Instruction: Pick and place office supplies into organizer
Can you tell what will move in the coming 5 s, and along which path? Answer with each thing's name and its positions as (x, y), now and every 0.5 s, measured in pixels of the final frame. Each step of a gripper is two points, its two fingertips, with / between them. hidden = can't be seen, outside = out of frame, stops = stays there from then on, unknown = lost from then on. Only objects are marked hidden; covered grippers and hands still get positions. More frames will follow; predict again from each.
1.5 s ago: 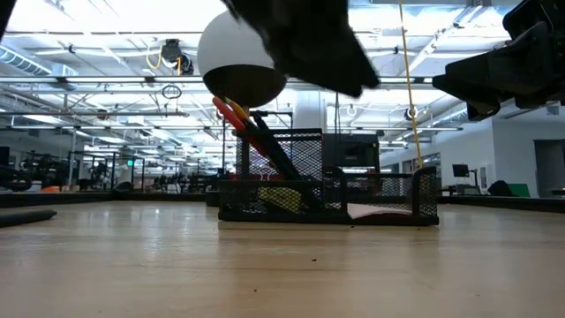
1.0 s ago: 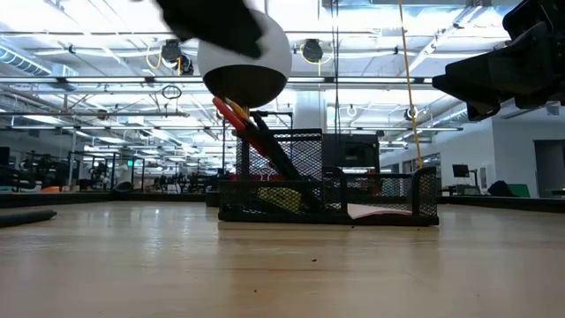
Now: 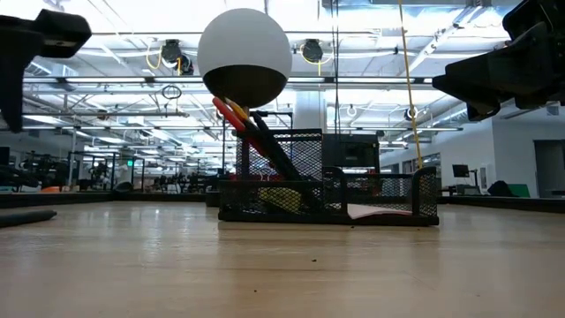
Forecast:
black pen: (11, 219) (11, 219) (12, 220) (13, 220) (14, 222) (19, 222) (21, 223) (20, 223) hidden hidden (199, 51)
robot's left gripper: (15, 133)/outside (39, 140)/outside (30, 180)/outside (31, 214)/outside (29, 233)/outside (6, 239)/outside (4, 241)/outside outside outside (98, 171)/(84, 172) outside

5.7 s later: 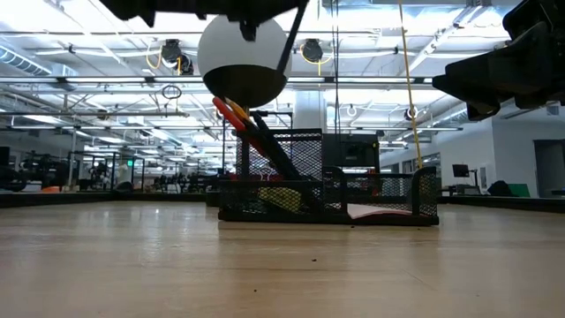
black pen: (295, 26) (311, 87) (292, 135) (281, 164) stops
robot's left gripper: outside (327, 52)/(327, 50) (327, 82)/(328, 78) (309, 32)/(309, 32) (200, 16)/(199, 15) (139, 39)/(136, 37) (125, 50)/(123, 49) (125, 49)/(124, 48) (118, 32)/(117, 31) (101, 28)/(101, 28) (101, 48)/(99, 47)
robot's right gripper: (450, 91)/(439, 99) (450, 90)/(439, 99) (450, 90)/(439, 99) (450, 90)/(439, 99) (450, 90)/(439, 99) (451, 91)/(439, 96) (441, 70)/(430, 83) (431, 58)/(419, 70) (455, 41)/(441, 53) (474, 40)/(458, 52) (474, 62)/(459, 74)

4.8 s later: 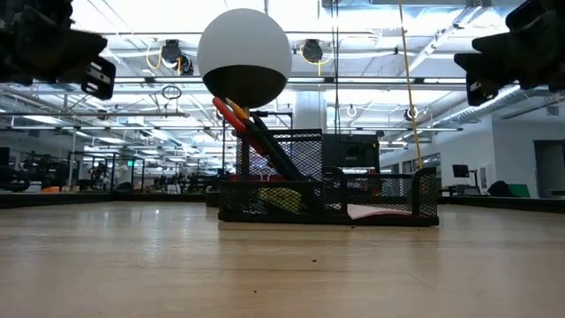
robot's left gripper: (104, 40)/(100, 37) (103, 52)/(100, 50) stops

